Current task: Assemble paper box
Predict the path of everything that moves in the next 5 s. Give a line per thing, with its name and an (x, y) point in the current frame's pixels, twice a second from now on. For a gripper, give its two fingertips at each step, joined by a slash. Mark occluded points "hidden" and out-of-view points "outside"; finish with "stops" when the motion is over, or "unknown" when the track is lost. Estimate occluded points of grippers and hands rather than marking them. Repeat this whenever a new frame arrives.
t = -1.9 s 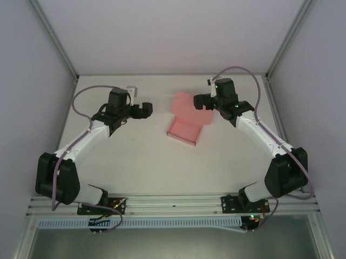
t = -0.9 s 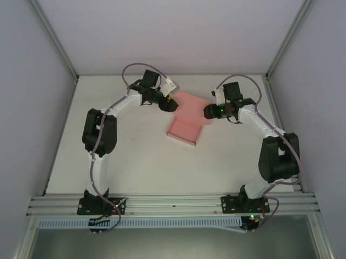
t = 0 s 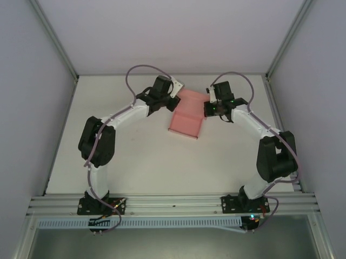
pink paper box: (189, 113) (183, 104) (179, 107) (178, 114) (178, 121) (179, 127) (180, 128) (180, 126) (180, 123) (179, 121) (178, 129)
robot's left gripper: (177, 97)/(177, 97) (173, 89)/(173, 89) (168, 101)/(168, 101) (160, 112)/(167, 113) (149, 112)/(167, 114) (148, 108)/(165, 109) (158, 109)/(171, 114) (162, 115)/(168, 119) (167, 115)/(167, 115) (167, 114)/(167, 114) (163, 128)/(170, 131)
robot's right gripper: (205, 107)/(206, 107) (199, 97)/(199, 97) (193, 106)/(193, 106) (193, 112)/(193, 112) (193, 119)/(195, 119) (191, 125)/(198, 124) (194, 119)/(202, 118) (195, 121)/(199, 120) (195, 118)/(195, 118) (192, 115)/(192, 115) (191, 135)/(191, 135)

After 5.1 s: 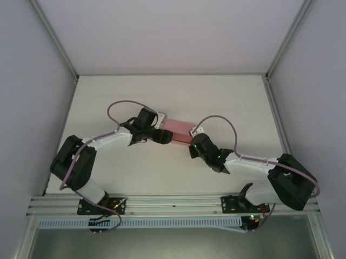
pink paper box: (178, 132) (179, 134) (179, 135) (177, 136) (174, 136) (174, 135) (178, 133) (183, 131) (187, 129) (185, 128) (182, 129)
robot's left gripper: (159, 131)/(171, 135) (153, 127)/(169, 131) (161, 129)/(169, 130) (165, 130)/(167, 130) (162, 130)/(162, 130) (161, 129)/(164, 127) (173, 108)/(186, 122) (174, 121)/(182, 140) (174, 121)/(180, 136) (175, 124)/(177, 132) (173, 120)/(175, 128)
robot's right gripper: (192, 140)/(192, 140) (193, 145)/(193, 145) (189, 148)/(199, 143) (193, 136)/(211, 135) (185, 133)/(199, 138) (180, 129)/(185, 132) (191, 122)/(195, 126) (196, 124)/(199, 131) (192, 124)/(195, 131) (191, 122)/(194, 129) (206, 109)/(213, 125)

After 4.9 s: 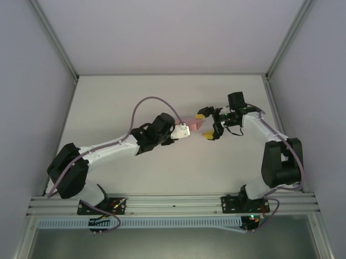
pink paper box: (184, 126) (176, 135) (174, 138) (174, 137) (174, 137) (175, 135) stops
robot's left gripper: (175, 123)/(177, 130) (168, 133)/(169, 141) (168, 135)/(169, 142) (168, 134)/(168, 141) (167, 134)/(168, 141) (169, 132)/(170, 140) (169, 131)/(171, 139) (171, 130)/(172, 138) (171, 123)/(175, 136) (153, 119)/(159, 127) (155, 122)/(160, 128)
robot's right gripper: (195, 117)/(201, 132) (202, 118)/(214, 112) (187, 131)/(191, 125) (190, 128)/(191, 126) (189, 127)/(190, 127) (190, 125)/(190, 125) (190, 124)/(190, 124) (193, 126)/(193, 126) stops

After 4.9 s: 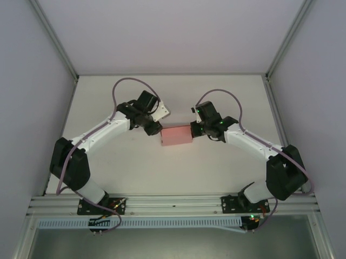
pink paper box: (176, 134) (176, 134) (177, 136) (177, 137) (177, 138) (179, 139) (182, 140) (183, 141) stops
robot's left gripper: (155, 121)/(159, 127) (160, 126)/(161, 127) (164, 128)/(164, 128) (164, 129)/(164, 129) (164, 132)/(164, 132) (165, 132)/(165, 132) (168, 132)/(168, 132) (168, 133)/(168, 133) (157, 140)/(169, 146) (154, 132)/(168, 134) (160, 140)/(168, 141)
robot's right gripper: (192, 127)/(192, 127) (192, 127)/(192, 127) (193, 130)/(193, 130) (192, 134)/(192, 134) (192, 135)/(192, 135) (189, 137)/(193, 137) (190, 128)/(202, 130) (194, 135)/(200, 137) (194, 135)/(198, 137) stops

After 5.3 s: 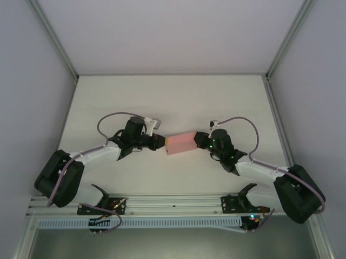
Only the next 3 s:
pink paper box: (181, 143) (181, 143) (181, 142) (181, 139) (180, 133) stops
robot's left gripper: (167, 141)/(167, 141) (164, 135)/(171, 138) (150, 112)/(167, 115) (124, 109)/(143, 107) (114, 108)/(134, 106) (105, 112)/(126, 109) (93, 121)/(113, 116)
robot's right gripper: (194, 135)/(196, 135) (195, 134)/(198, 134) (181, 130)/(197, 122) (182, 147)/(183, 128) (181, 137)/(180, 130) (178, 139)/(179, 125) (194, 126)/(207, 110)

